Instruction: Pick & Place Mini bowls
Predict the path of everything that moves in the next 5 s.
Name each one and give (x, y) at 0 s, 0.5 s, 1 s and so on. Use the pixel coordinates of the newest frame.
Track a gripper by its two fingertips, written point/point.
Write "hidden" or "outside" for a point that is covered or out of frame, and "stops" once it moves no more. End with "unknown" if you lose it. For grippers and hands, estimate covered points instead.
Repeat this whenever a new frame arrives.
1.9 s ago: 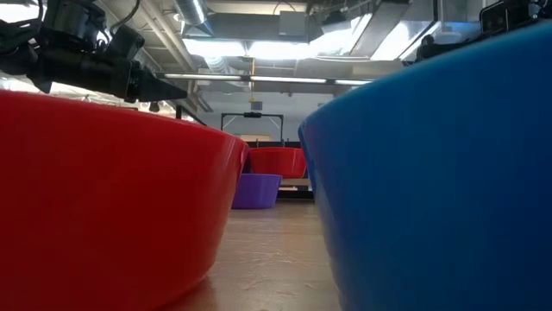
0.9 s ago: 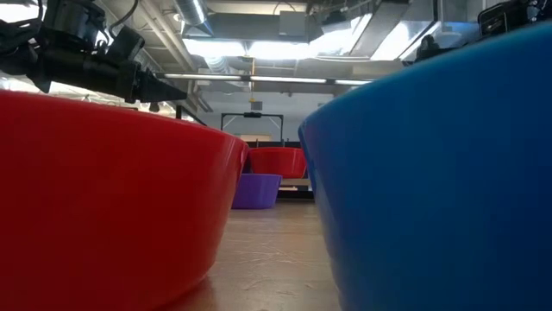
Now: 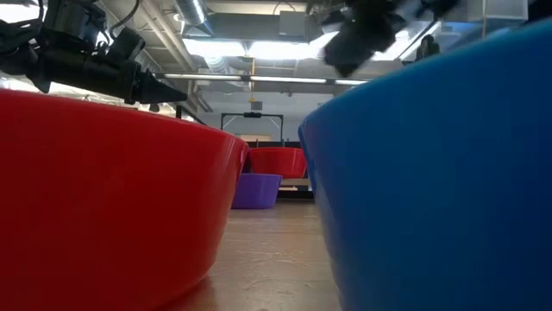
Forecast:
red plastic bowl: (99, 203) (99, 203) (99, 203) (99, 203) (99, 203) (105, 196) (135, 168) (178, 121) (212, 67) (261, 16) hidden
blue plastic bowl: (453, 186) (453, 186) (453, 186) (453, 186) (453, 186) (453, 186) (468, 188) (492, 193) (497, 195) stops
robot's right gripper: (322, 54)/(321, 55) (242, 59)/(223, 72) (198, 44)/(163, 76) (141, 73)/(111, 106) (141, 141)/(120, 165) (143, 145)/(122, 172) (139, 156)/(129, 169) (142, 156)/(142, 157) (171, 100)/(171, 100) (235, 13)/(235, 13) outside

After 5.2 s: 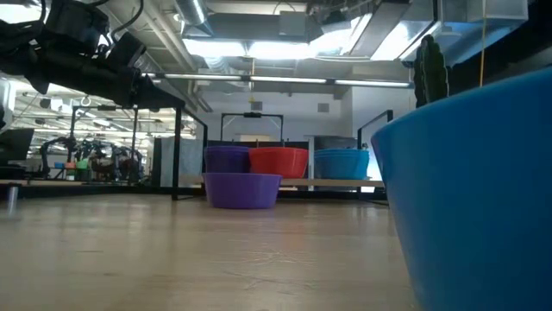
red plastic bowl: hidden hidden (476, 4) (461, 4) (401, 30) (318, 75) (285, 106) (284, 126) (283, 147) (283, 157) (283, 159)
robot's right gripper: outside outside (451, 6)/(451, 6) (444, 5)/(444, 5) outside (300, 42)/(300, 42) (284, 122)/(284, 123) (285, 130)/(285, 130) (284, 138)/(284, 138) (285, 141)/(287, 142) (266, 47)/(266, 50)

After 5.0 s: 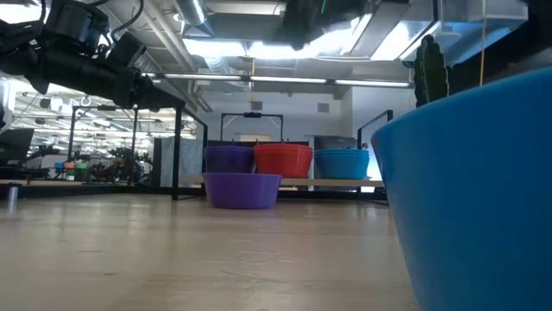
robot's left gripper: (184, 103)/(184, 103) (184, 103)/(184, 103) (184, 103)/(184, 103) (184, 103)/(184, 103) (184, 103)/(184, 103) (184, 103)/(184, 103) (184, 103)/(184, 103) (184, 103)/(184, 103) (184, 103)/(184, 103) (184, 103)/(184, 103) outside
robot's right gripper: (266, 47)/(266, 50) outside outside (434, 26)/(434, 26) (426, 62)/(425, 63) (425, 73)/(425, 74) stops

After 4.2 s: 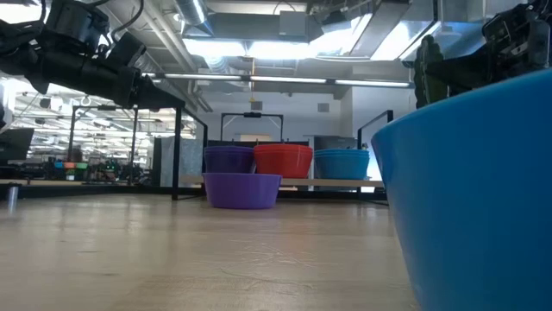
purple plastic bowl: (242, 190) (242, 190) (242, 190) (242, 190) (242, 190) (242, 190) (242, 190) (242, 190) (228, 189) (186, 105) (135, 96)
robot's left gripper: (184, 103)/(184, 103) (188, 73)/(188, 73) outside outside (212, 28)/(212, 27) (245, 127)/(239, 130) (233, 171)/(220, 175) (230, 197)/(219, 203) (212, 201)/(212, 201) (171, 111)/(171, 111) (134, 89)/(134, 88)

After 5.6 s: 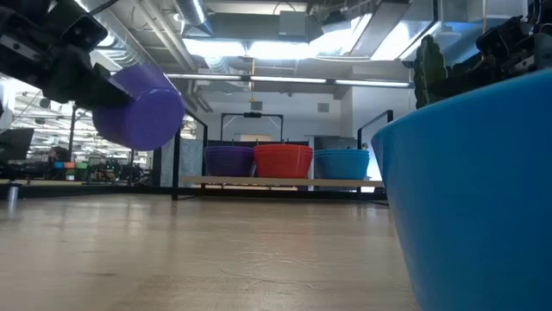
purple plastic bowl: (138, 107) (154, 62) (169, 18) (224, 31) (238, 118) (233, 137) (229, 146) (227, 150) (229, 146) (229, 148) (229, 155)
robot's left gripper: (131, 99)/(131, 99) (128, 96)/(128, 96) outside (232, 32)/(232, 32) (242, 120)/(242, 120) (238, 139)/(238, 139) (237, 142)/(237, 142) (231, 155)/(231, 155) (233, 152)/(234, 153) (234, 139)/(236, 140) (239, 131)/(241, 131)

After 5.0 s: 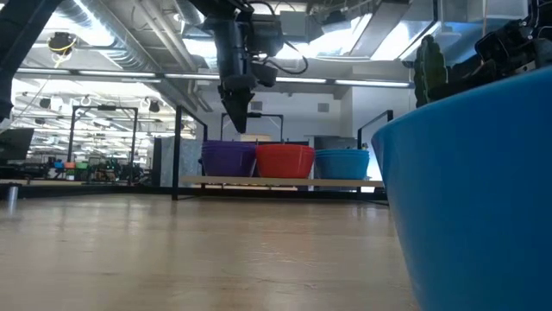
robot's left gripper: (239, 131)/(241, 131) (214, 91)/(214, 91) outside (146, 73)/(146, 73) (130, 67)/(130, 67) (132, 55)/(132, 55) (136, 64)/(136, 64) (136, 68)/(136, 68) (137, 94)/(137, 94) (147, 2)/(147, 2) (91, 27)/(90, 27)

